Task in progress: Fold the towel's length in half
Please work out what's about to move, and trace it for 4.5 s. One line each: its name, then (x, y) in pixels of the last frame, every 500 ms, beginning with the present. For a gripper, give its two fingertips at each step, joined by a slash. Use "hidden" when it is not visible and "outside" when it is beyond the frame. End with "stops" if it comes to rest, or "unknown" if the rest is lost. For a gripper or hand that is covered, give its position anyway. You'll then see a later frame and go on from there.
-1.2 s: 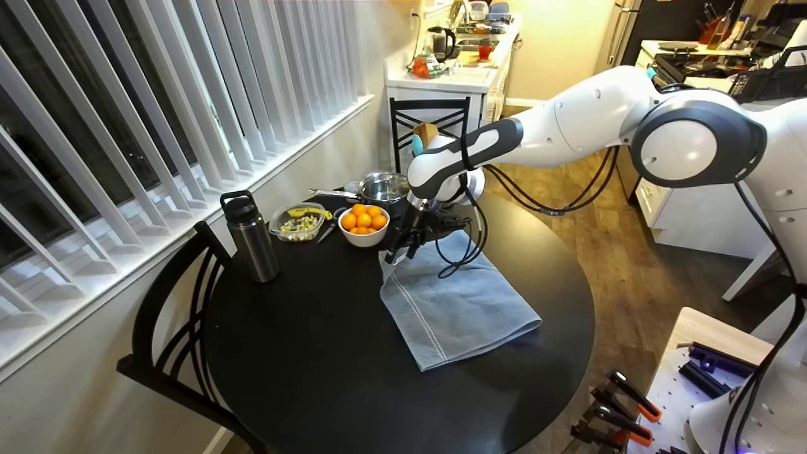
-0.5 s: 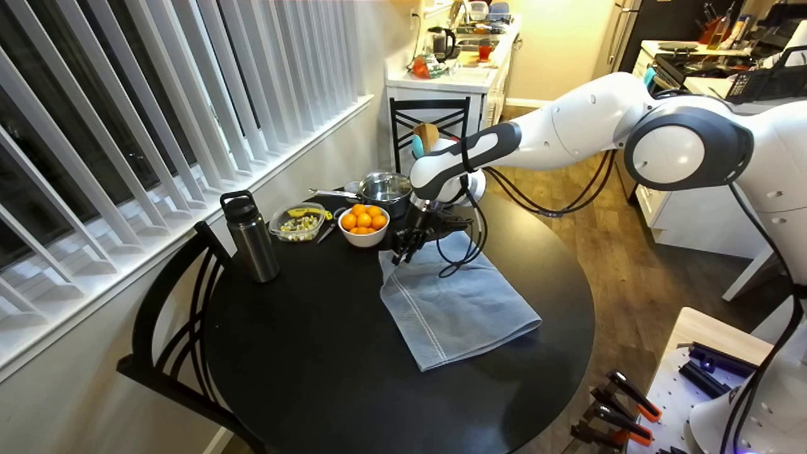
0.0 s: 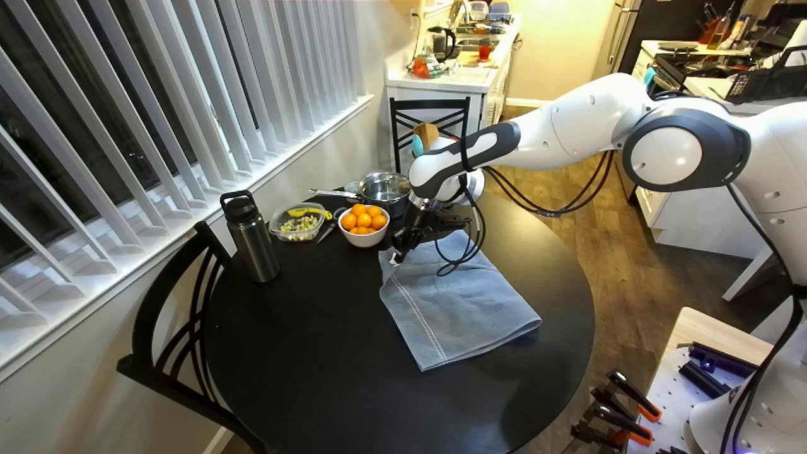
gripper: (399, 261)/(398, 261) (389, 257)/(389, 257) (384, 252)/(384, 253) (380, 273)/(377, 275) (380, 269)/(368, 277) (395, 260)/(377, 274) (432, 257)/(417, 275) (459, 252)/(446, 273) (472, 246)/(460, 268) (477, 244)/(464, 267)

